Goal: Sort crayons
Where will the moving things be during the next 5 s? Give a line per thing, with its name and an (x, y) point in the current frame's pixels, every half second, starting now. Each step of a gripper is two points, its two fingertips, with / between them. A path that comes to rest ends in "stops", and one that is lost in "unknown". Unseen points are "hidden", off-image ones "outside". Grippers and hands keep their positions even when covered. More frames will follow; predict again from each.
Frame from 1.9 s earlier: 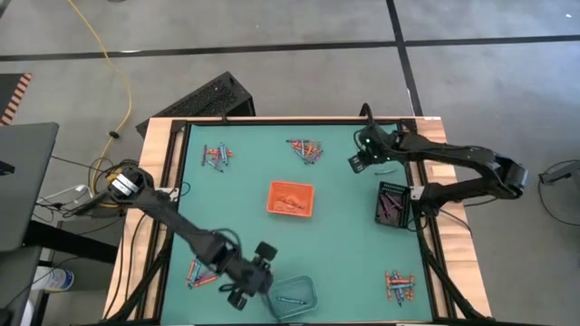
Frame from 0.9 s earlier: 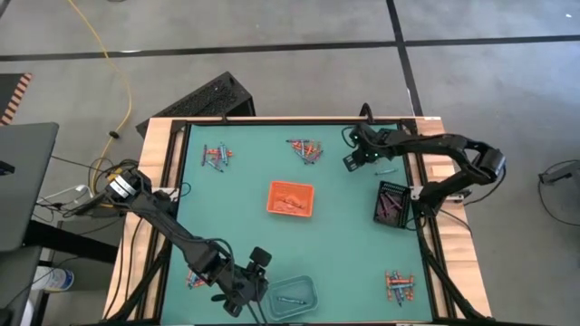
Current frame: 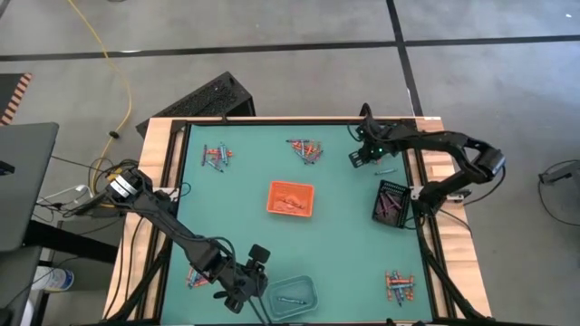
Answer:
robot's left gripper: (268, 280)/(264, 288) (269, 281)/(264, 289) (267, 279)/(263, 288) (254, 274)/(250, 282) (234, 274)/(231, 283) (215, 285)/(212, 294) (205, 284)/(204, 294) (208, 279)/(208, 288) stops
robot's right gripper: (362, 156)/(368, 154) (360, 161)/(364, 159) (361, 163)/(361, 163) (344, 179)/(344, 179) (319, 247)/(319, 247) (302, 293)/(302, 293) (299, 299)/(299, 299) (301, 300)/(300, 300) (301, 302)/(300, 298) stops

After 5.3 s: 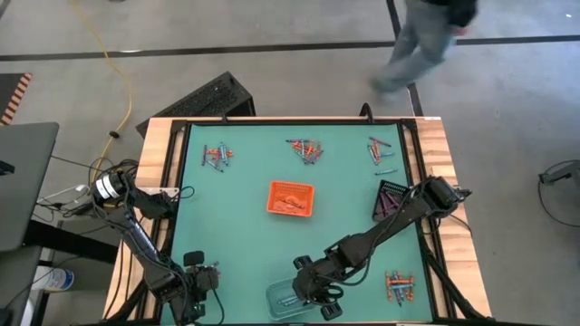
orange crayon: hidden hidden hidden hidden hidden hidden hidden (245, 262) hidden hidden (294, 204)
robot's left gripper: (209, 281)/(209, 290) (211, 279)/(212, 287) (214, 283)/(215, 292) (218, 289)/(218, 298) (219, 296)/(219, 305) (221, 298)/(221, 299) (229, 294)/(229, 294) (241, 273)/(241, 273) (262, 231)/(262, 231) (284, 209)/(284, 209) (292, 201)/(292, 201)
robot's right gripper: (304, 305)/(302, 301) (306, 304)/(304, 300) (307, 303)/(305, 299) (308, 303)/(306, 299) (308, 303)/(306, 299) (309, 303)/(307, 299) (312, 301)/(310, 297) (322, 292)/(320, 288) (330, 264)/(328, 260) (330, 260)/(329, 256) (321, 264)/(320, 259)

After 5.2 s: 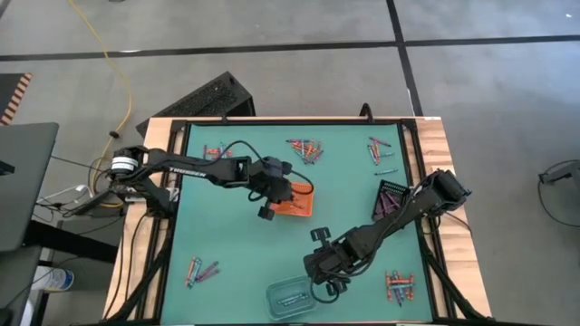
robot's left gripper: (292, 198)/(292, 198) (290, 200)/(290, 200) (290, 200)/(290, 200) (290, 200)/(290, 200) (289, 200)/(289, 200) (290, 194)/(288, 201) (289, 208)/(285, 218) (259, 212)/(255, 223) (229, 238)/(227, 250) (215, 257)/(215, 270) (212, 249)/(213, 260)
robot's right gripper: (316, 267)/(315, 263) (304, 273)/(303, 268) (300, 275)/(299, 270) stops

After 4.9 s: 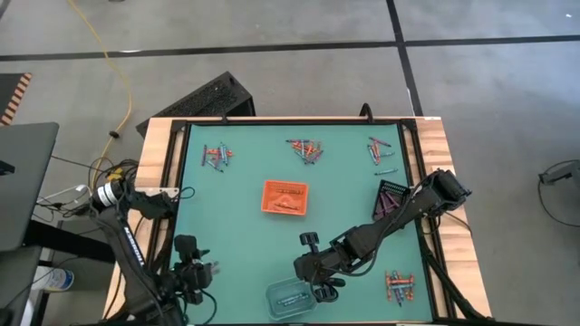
robot's left gripper: (209, 248)/(211, 259) (217, 250)/(218, 261) (219, 251)/(220, 262) (220, 250)/(221, 261) (229, 250)/(230, 261) (240, 244)/(241, 255) (256, 242)/(256, 252) (268, 226)/(267, 235) (284, 227)/(282, 238) (290, 245)/(285, 255) (290, 246)/(285, 256)
robot's right gripper: (300, 275)/(298, 271) (286, 279)/(285, 275) (274, 279)/(273, 275) (289, 247)/(289, 242) (298, 194)/(299, 190) (326, 150)/(331, 142) (345, 144)/(351, 136) (367, 137)/(372, 131) (379, 147)/(383, 142) (383, 158)/(385, 152) (384, 158)/(385, 151)

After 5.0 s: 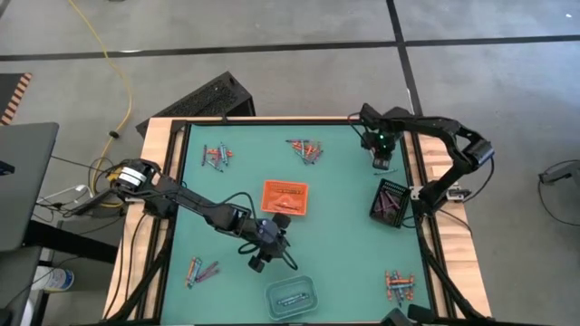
blue crayon: hidden hidden hidden hidden hidden hidden (311, 285) (297, 306) (292, 302) stops
blue crayon: (372, 155) (368, 156) (365, 157) (356, 157) stops
robot's left gripper: (290, 246)/(285, 256) (290, 246)/(285, 256) (290, 246)/(284, 256) (290, 246)/(284, 256) (283, 241)/(278, 251) (260, 229)/(257, 239) (228, 254)/(225, 265) (211, 278)/(211, 289) (214, 272)/(214, 284) (215, 279)/(215, 285) (215, 284)/(215, 288)
robot's right gripper: (384, 158)/(385, 151) (381, 157)/(383, 151) (381, 158)/(381, 155) (388, 158)/(388, 158) (379, 156)/(379, 156) (332, 193)/(332, 193) (310, 278)/(310, 278) (298, 309)/(297, 309) (294, 305)/(294, 305) stops

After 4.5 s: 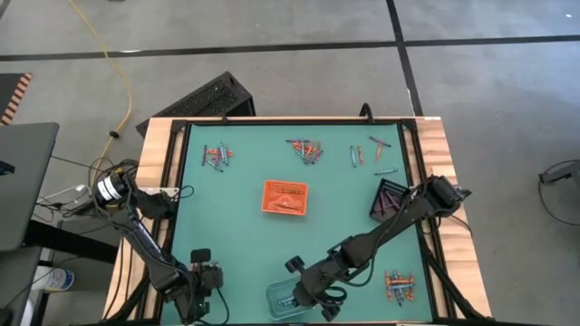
blue crayon: (292, 302) (292, 302) (290, 294) (288, 286) stops
purple crayon: hidden hidden hidden hidden (233, 271) (247, 244) (256, 255) (266, 266) (273, 274) hidden hidden
robot's left gripper: (215, 279)/(215, 285) (215, 284)/(215, 288) (217, 286)/(217, 287) (228, 285)/(228, 285) (239, 267)/(239, 267) (252, 244)/(252, 244) (264, 263)/(264, 263) (277, 278)/(277, 278) (284, 282)/(284, 282) (284, 271)/(281, 278) (240, 239)/(238, 252)
robot's right gripper: (295, 305)/(295, 305) (295, 305)/(295, 305) (298, 306)/(295, 301) (296, 300)/(291, 290) (298, 276)/(295, 267) (290, 255)/(287, 246) (274, 266)/(271, 257) (272, 281)/(269, 272) (272, 283)/(271, 280) (273, 261)/(273, 261) (335, 204)/(335, 204)

